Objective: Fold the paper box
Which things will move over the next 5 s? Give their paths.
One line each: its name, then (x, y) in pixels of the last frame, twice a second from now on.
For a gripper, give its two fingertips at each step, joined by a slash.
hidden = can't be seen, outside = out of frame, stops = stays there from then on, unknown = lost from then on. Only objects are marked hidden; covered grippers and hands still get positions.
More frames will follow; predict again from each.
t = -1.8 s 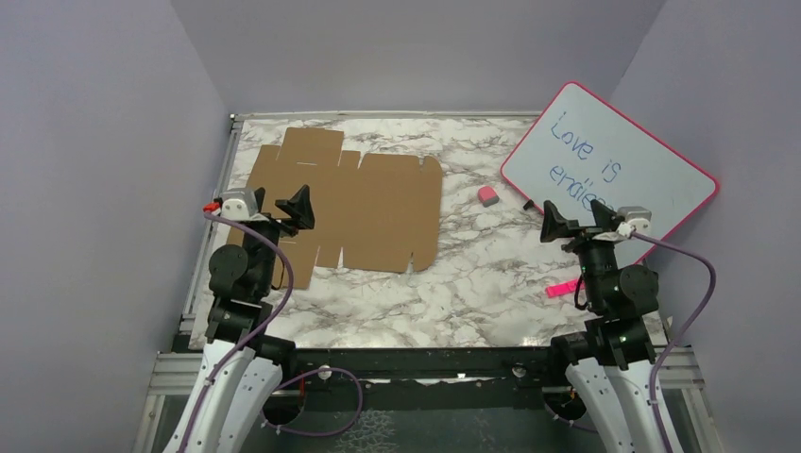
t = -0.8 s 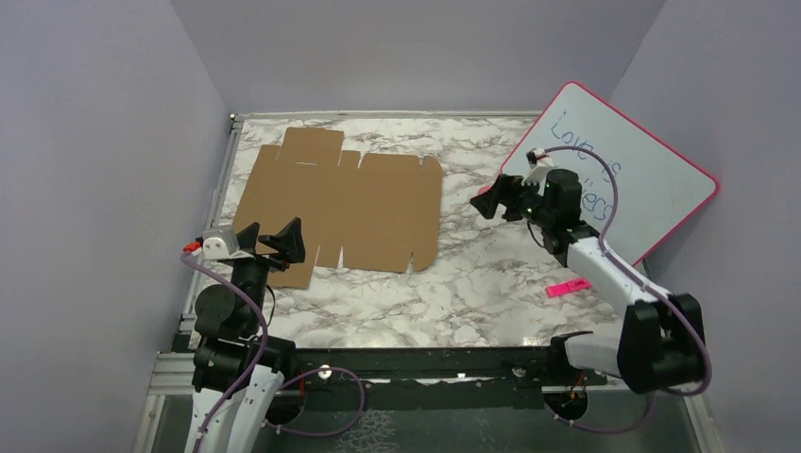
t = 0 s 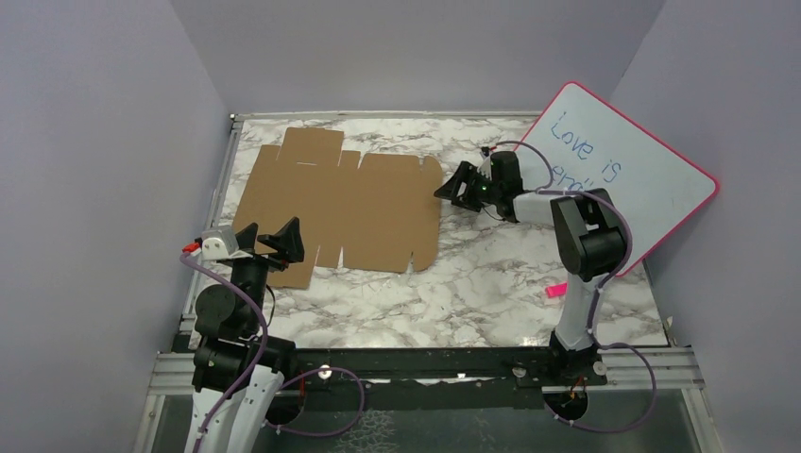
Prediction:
flat brown cardboard box blank: (338, 209) (338, 209) (342, 213) (362, 230) (378, 245) (378, 245) (378, 245) (382, 246) (394, 247) (399, 250) (399, 250)
robot's left gripper: (257, 222)/(295, 217) (257, 222)/(295, 217) (257, 222)/(295, 217) (263, 221)/(301, 217) (275, 230)/(308, 218) (287, 254)/(316, 233) (293, 269)/(319, 245) (298, 256)/(324, 233) (311, 224)/(340, 207) (325, 204)/(356, 192) (272, 206)/(301, 189)
robot's right gripper: (436, 194)/(451, 201) (432, 183)/(441, 190) (440, 197)/(440, 197) (473, 227)/(473, 227) (482, 258)/(487, 264) (475, 223)/(497, 231) (444, 201)/(469, 203) (444, 219)/(469, 219) (451, 253)/(475, 253) (459, 253)/(484, 254) (449, 216)/(475, 215)

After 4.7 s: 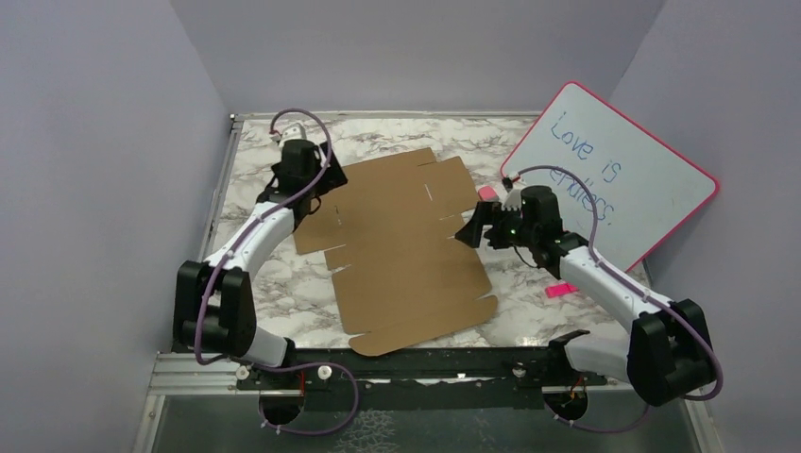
robot's left gripper: (308, 186)/(340, 172) (274, 219)/(303, 202) (280, 227)/(309, 213) (285, 230)/(313, 216) (291, 229)/(318, 216) (302, 223)/(320, 214) (311, 221)/(323, 216) (325, 224)/(336, 223) (315, 218)/(324, 218) (324, 219)/(324, 219) (327, 218)/(327, 218)
robot's right gripper: (457, 234)/(483, 234) (442, 200)/(467, 200) (437, 185)/(464, 187) (437, 200)/(463, 203) (440, 211)/(465, 213) (428, 215)/(449, 218) stops

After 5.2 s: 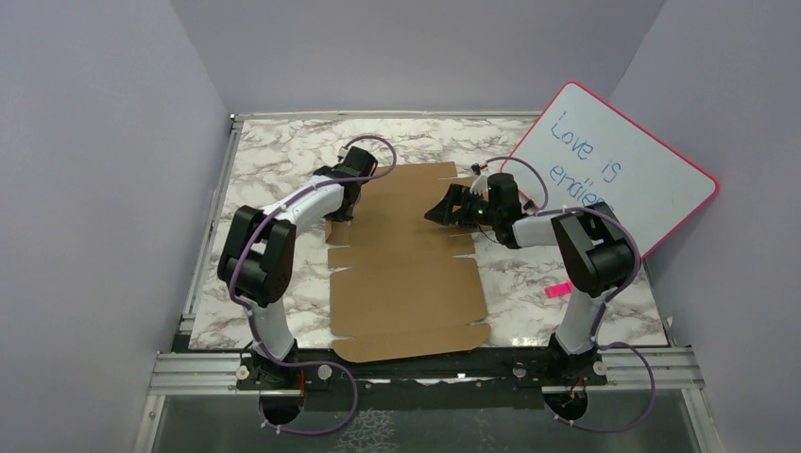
robot's left gripper: (329, 218)/(330, 218) (339, 212)/(342, 213) (345, 211)/(359, 218) (332, 192)/(364, 201) (343, 225)/(375, 226) (342, 229)/(373, 228) (358, 218)/(387, 218) (357, 224)/(385, 226) stops
robot's right gripper: (426, 216)/(445, 218) (426, 216)/(445, 219) (425, 216)/(445, 219) (437, 216)/(462, 217) (445, 225)/(472, 225) (419, 225)/(445, 221) (467, 197)/(495, 199) (465, 191)/(490, 192) (467, 200)/(488, 201) (469, 197)/(476, 197) (463, 196)/(464, 196)

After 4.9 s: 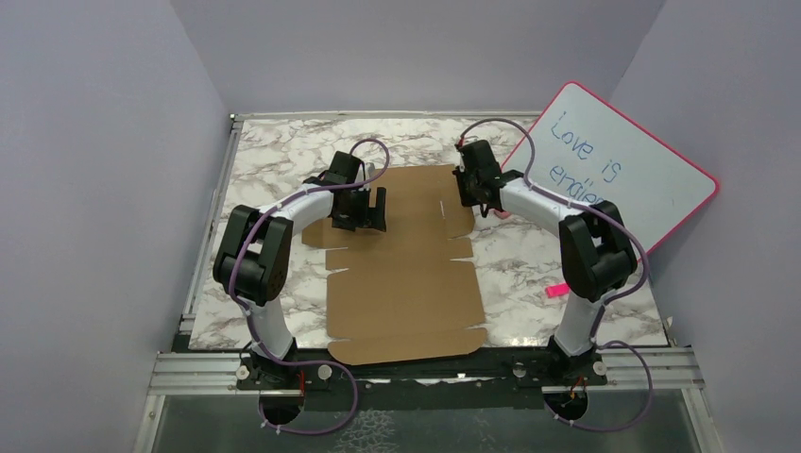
robot's left gripper: (356, 228)/(385, 229) (356, 228)/(385, 229) (356, 228)/(385, 229) (332, 200)/(363, 198) (320, 175)/(348, 167) (320, 180)/(346, 171) (326, 180)/(350, 171) (327, 177)/(349, 167) (335, 171)/(357, 160) (315, 175)/(336, 162) (321, 179)/(341, 166)
robot's right gripper: (464, 198)/(466, 198) (450, 192)/(452, 191) (440, 199)/(448, 195) (437, 190)/(463, 181) (407, 205)/(435, 194) (400, 217)/(426, 206) stops

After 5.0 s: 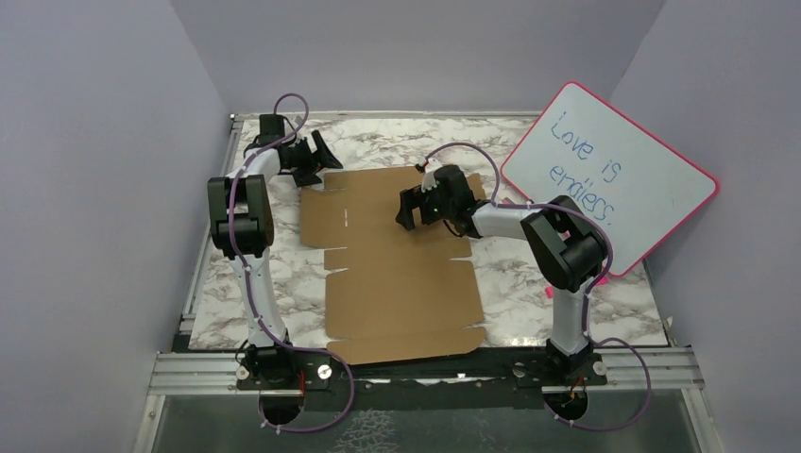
robot's left gripper: (322, 179)/(341, 166) (324, 178)/(343, 165) (329, 170)/(347, 157) (346, 172)/(364, 160) (333, 162)/(356, 152) (369, 193)/(396, 192) (371, 210)/(399, 211) stops
robot's right gripper: (396, 220)/(421, 209) (396, 220)/(421, 209) (396, 220)/(421, 209) (396, 220)/(421, 209) (411, 209)/(437, 200) (438, 170)/(465, 169) (437, 169)/(463, 172) (433, 172)/(458, 176) (432, 166)/(455, 171) (420, 166)/(440, 169) (414, 172)/(435, 175)

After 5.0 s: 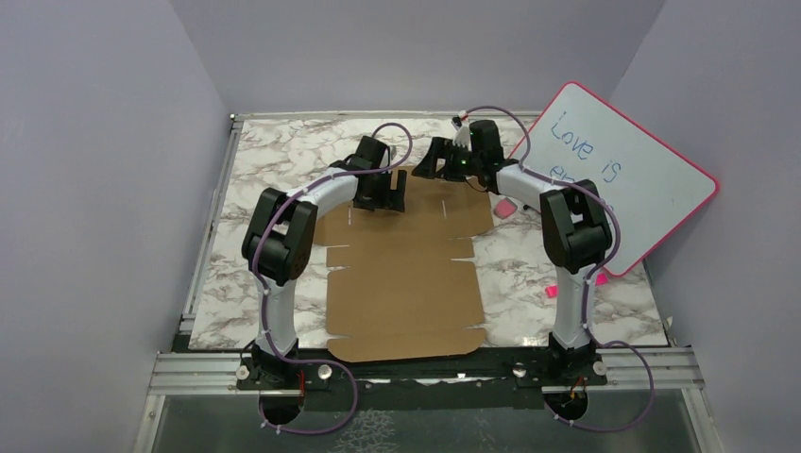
robot's left gripper: (375, 209)/(403, 210) (367, 200)/(397, 199) (325, 239)/(354, 229) (322, 256)/(351, 244) (328, 257)/(355, 246) (331, 255)/(356, 244) (337, 245)/(361, 235) (356, 245)/(380, 238) (345, 226)/(375, 222) (371, 245)/(401, 246) (375, 248)/(405, 250)
robot's right gripper: (414, 172)/(435, 175) (429, 182)/(452, 182) (422, 233)/(443, 231) (411, 249)/(432, 247) (406, 256)/(426, 253) (402, 254)/(421, 251) (399, 253)/(419, 250) (398, 253)/(417, 250) (411, 237)/(435, 232) (452, 240)/(480, 239) (452, 245)/(480, 246)

